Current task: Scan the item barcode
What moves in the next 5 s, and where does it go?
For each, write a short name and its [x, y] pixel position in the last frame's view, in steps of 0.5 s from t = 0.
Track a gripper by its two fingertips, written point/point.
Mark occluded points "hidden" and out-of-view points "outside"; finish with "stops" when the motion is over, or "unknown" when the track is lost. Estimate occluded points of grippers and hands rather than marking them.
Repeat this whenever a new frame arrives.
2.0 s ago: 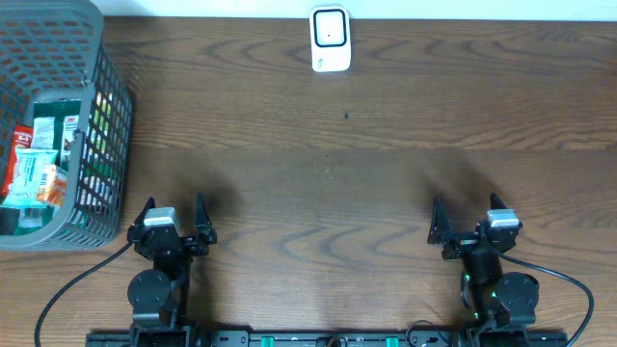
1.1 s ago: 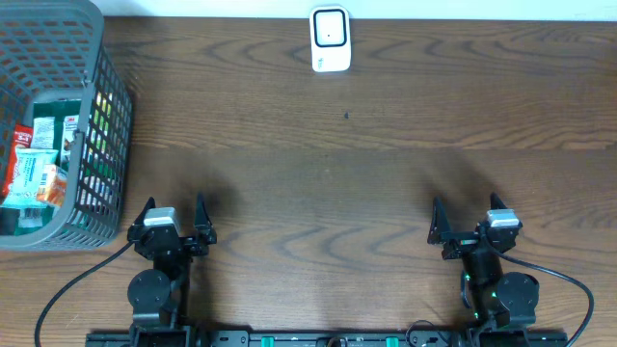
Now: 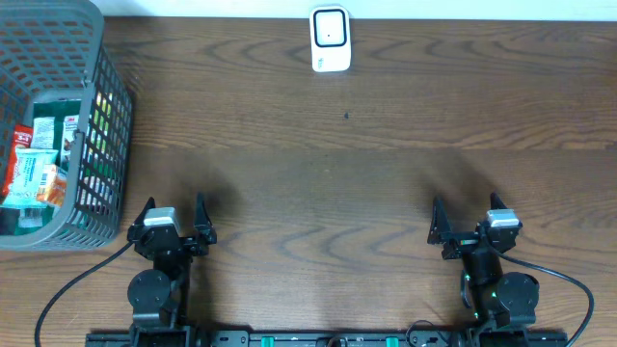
robot's left gripper: [155, 200]/[200, 196] [155, 200]/[200, 196] [155, 200]/[200, 196] [155, 200]/[200, 196] [155, 200]/[200, 196] [162, 203]/[206, 201] [157, 200]/[206, 200] [140, 83]/[193, 78] [22, 74]/[80, 58] outside/[50, 82] [45, 119]/[88, 103]

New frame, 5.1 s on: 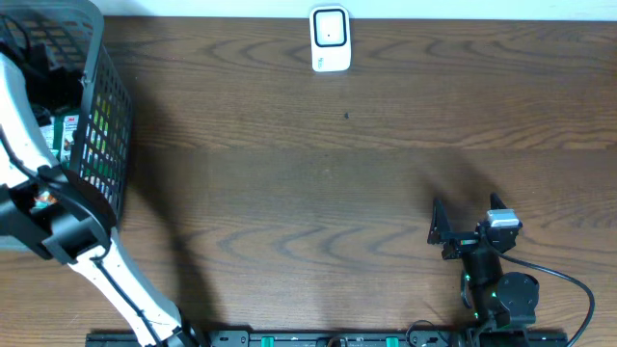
green juice carton: [97, 127] [97, 127] [97, 127] [96, 127] [96, 127] [96, 127] [100, 128] [104, 130] [104, 130] hidden [168, 73]
robot's left gripper: [52, 122]/[95, 105] [69, 127]/[109, 112] [76, 131]/[113, 117] [84, 132]/[110, 121] [80, 134]/[117, 118] [56, 111]/[101, 94] [69, 119]/[112, 102] [105, 133]/[130, 123] [111, 129]/[123, 124] [66, 96]/[81, 90] [47, 76]/[69, 66]

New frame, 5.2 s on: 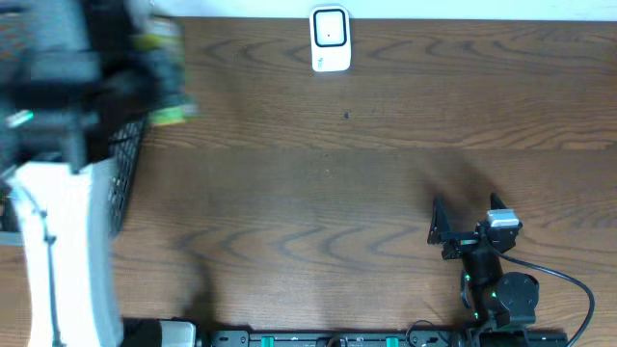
green juice carton: [168, 73] [314, 134] [367, 162] [367, 162] [367, 162] [367, 162] [385, 164] [407, 169] [419, 173] stops
robot's left gripper: [144, 79]/[166, 74] [336, 122]/[354, 125] [385, 148]/[414, 155] [337, 128]/[375, 138] [354, 146]/[386, 156] [352, 156]/[379, 165] [371, 159]/[386, 161] [411, 172]/[429, 176] [394, 164]/[430, 172] [307, 94]/[358, 104] [10, 161]/[73, 123]

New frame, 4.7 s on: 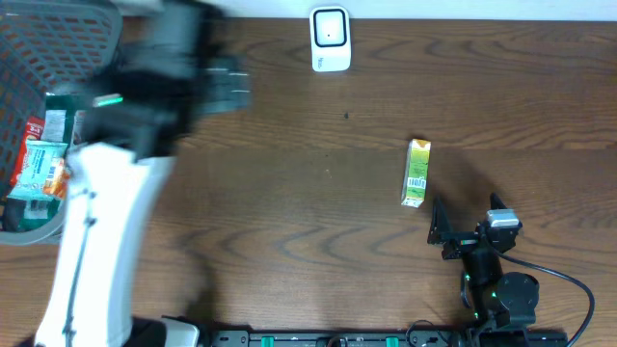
jar with green lid: hidden [100, 184] [106, 184] [113, 184] [114, 184] [113, 184] [108, 186] [108, 186] [106, 186] [106, 186] hidden
mint green wipes pack: [38, 171] [38, 171] [42, 174] [47, 177] [48, 177] [48, 177] hidden hidden hidden hidden hidden
small orange packet: [58, 178] [58, 178] [65, 181] [72, 184] [73, 185] [73, 185] hidden hidden hidden hidden hidden
robot's left gripper: [161, 89]/[224, 81] outside/[47, 147] [34, 199]/[82, 164] [64, 197]/[110, 169] [78, 196]/[118, 173] [84, 188]/[120, 171] [100, 195]/[131, 181] [99, 198]/[132, 182] [99, 201]/[131, 183] [96, 201]/[128, 182] [97, 210]/[132, 187]

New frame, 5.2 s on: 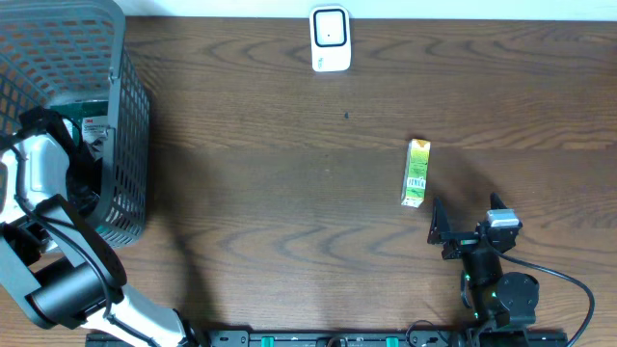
jar with green lid: hidden hidden hidden [303, 158] [359, 182] [367, 184] [373, 184] [378, 187] stops
robot's left gripper: [104, 211]/[130, 193] [33, 138]/[67, 118] [119, 113]/[160, 103] [314, 157]/[344, 162] [350, 179]/[377, 184] [356, 180]/[384, 183] [363, 179]/[391, 179] [364, 186]/[395, 185] [355, 177]/[395, 176] [294, 162]/[342, 164] [168, 178]/[183, 175]

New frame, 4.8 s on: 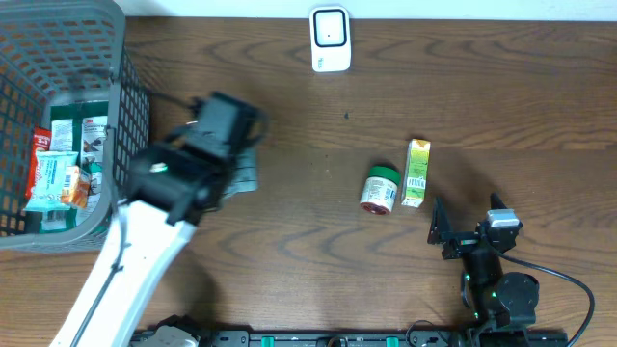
small orange packet: [75, 187] hidden hidden hidden [60, 190] [60, 190] [60, 190] [60, 190] [60, 189] [61, 185] [62, 183]
robot's left gripper: [214, 169]/[229, 167] [123, 187]/[138, 181] [109, 189]/[127, 180] [25, 111]/[76, 86] outside/[28, 124] [15, 181]/[59, 157] [31, 203]/[70, 179] [34, 200]/[71, 180] [41, 197]/[75, 178] [58, 192]/[77, 181] [64, 185]/[71, 180]

